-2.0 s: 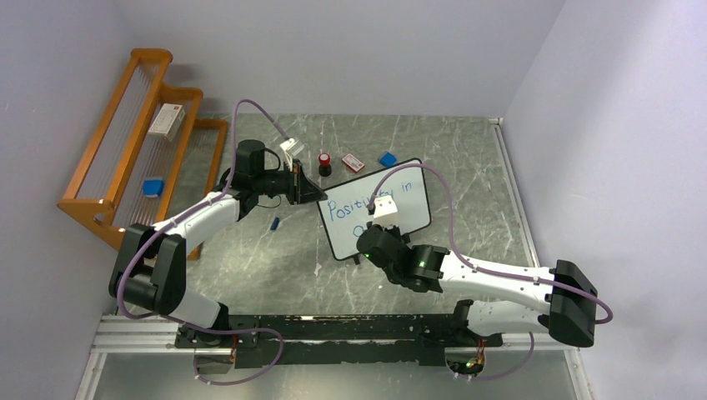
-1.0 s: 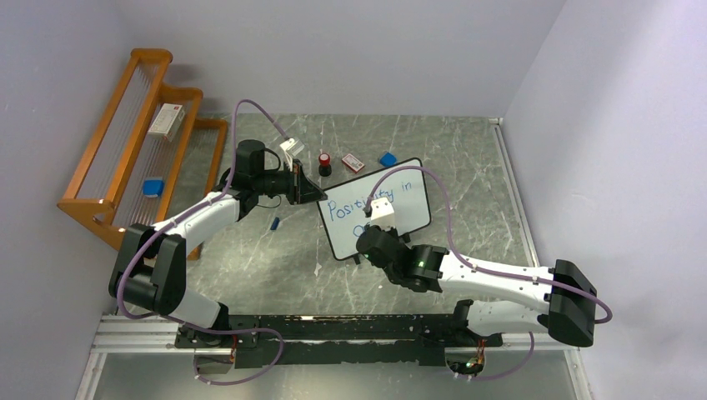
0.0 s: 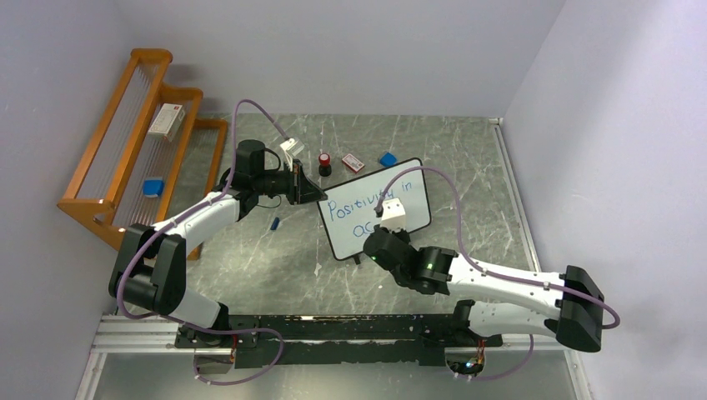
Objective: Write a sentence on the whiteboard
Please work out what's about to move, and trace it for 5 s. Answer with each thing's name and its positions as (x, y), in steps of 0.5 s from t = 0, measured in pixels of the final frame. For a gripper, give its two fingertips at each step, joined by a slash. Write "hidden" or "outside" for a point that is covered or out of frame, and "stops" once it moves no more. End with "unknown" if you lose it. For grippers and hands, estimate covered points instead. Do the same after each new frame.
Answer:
robot's right gripper: (381, 240)/(384, 239) (381, 234)/(383, 234) (385, 232)/(388, 231) (387, 228)/(390, 228) (384, 229)/(387, 228) (383, 230)/(386, 229) (384, 233)/(387, 233) (385, 237)/(388, 236) (387, 239)/(390, 238) (389, 234)/(392, 234) (391, 228)/(394, 227)

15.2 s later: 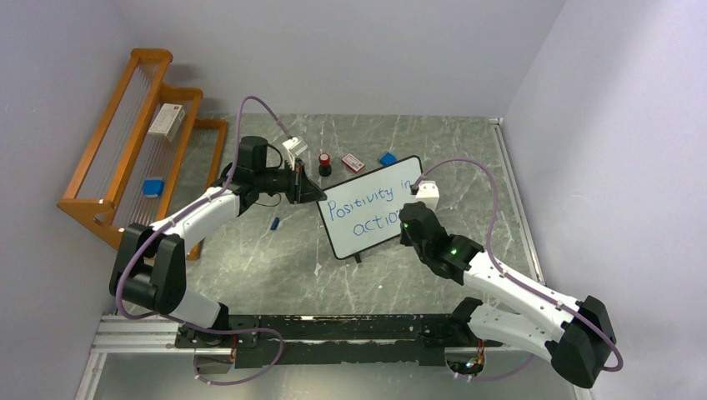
robot's left gripper: (325, 197)/(325, 197) (325, 197)/(325, 197) (325, 197)/(325, 197) (325, 197)/(325, 197) (325, 197)/(325, 197) (325, 197)/(325, 197) (324, 194)/(326, 197) (303, 169)/(321, 182) (264, 188)/(290, 193) (266, 215)/(281, 216) (271, 226)/(278, 227)
robot's right gripper: (404, 223)/(406, 223) (407, 221)/(410, 221) (409, 225)/(412, 226) (412, 227)/(415, 227) (414, 224)/(417, 225) (415, 223)/(417, 224) (422, 213)/(425, 214) (429, 209)/(432, 209) stops

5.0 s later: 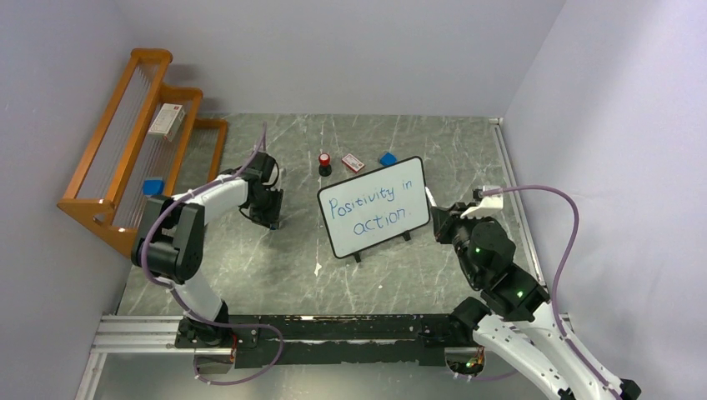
white marker pen: (432, 201) (430, 201) (422, 202) (402, 202) (375, 201) (355, 204) (348, 209) stops
robot's left gripper: (271, 226)/(278, 227) (275, 227)/(276, 227) (271, 208)/(272, 208) (291, 188)/(292, 189) (307, 197)/(307, 198) (313, 204)/(313, 205) (313, 203)/(313, 204) (315, 205)/(314, 206) (316, 207)/(316, 208) (322, 210)/(321, 211) (323, 211)/(323, 212)
robot's right gripper: (434, 207)/(437, 207) (432, 206)/(435, 206) (426, 207)/(429, 207) (409, 206)/(411, 205) (379, 198)/(382, 196) (360, 207)/(361, 205) (355, 214)/(356, 211) (354, 214)/(355, 212) (353, 215)/(354, 212) (350, 217)/(352, 214) (347, 215)/(349, 213)

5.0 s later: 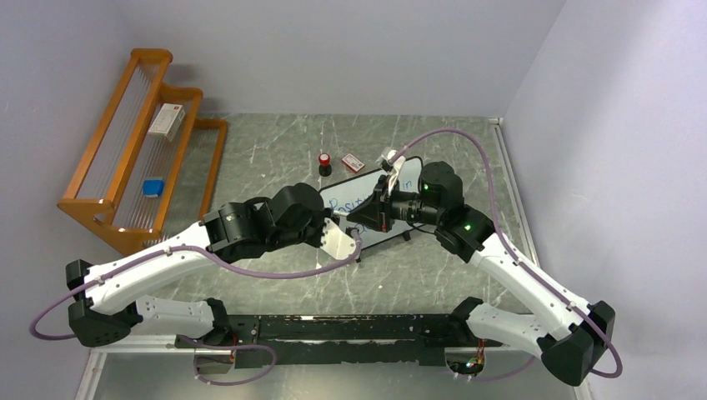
white marker pen: (347, 214) (350, 214) (355, 200) (357, 194) (358, 190) (357, 183) (357, 177) (355, 172) (363, 169) (413, 176) (443, 203)
blue marker cap: hidden hidden hidden (341, 182) (343, 177) (343, 171) (343, 165) (342, 161) (350, 157) (407, 162) (443, 191)
robot's left gripper: (323, 210)/(323, 212) (327, 191)/(329, 211) (296, 162)/(326, 178) (319, 164)/(340, 166) (338, 167)/(345, 166) (347, 162)/(348, 162) (347, 157)/(347, 157) (340, 151)/(341, 151) (318, 163)/(330, 164) (246, 162)/(279, 165) (228, 179)/(264, 181)
robot's right gripper: (348, 215)/(349, 213) (349, 211)/(350, 210) (357, 200)/(359, 198) (360, 197)/(362, 195) (362, 194)/(364, 192) (363, 189)/(364, 188) (363, 181)/(364, 180) (357, 176)/(358, 174) (366, 174)/(367, 173) (423, 172)/(426, 173) (445, 206)/(447, 207)

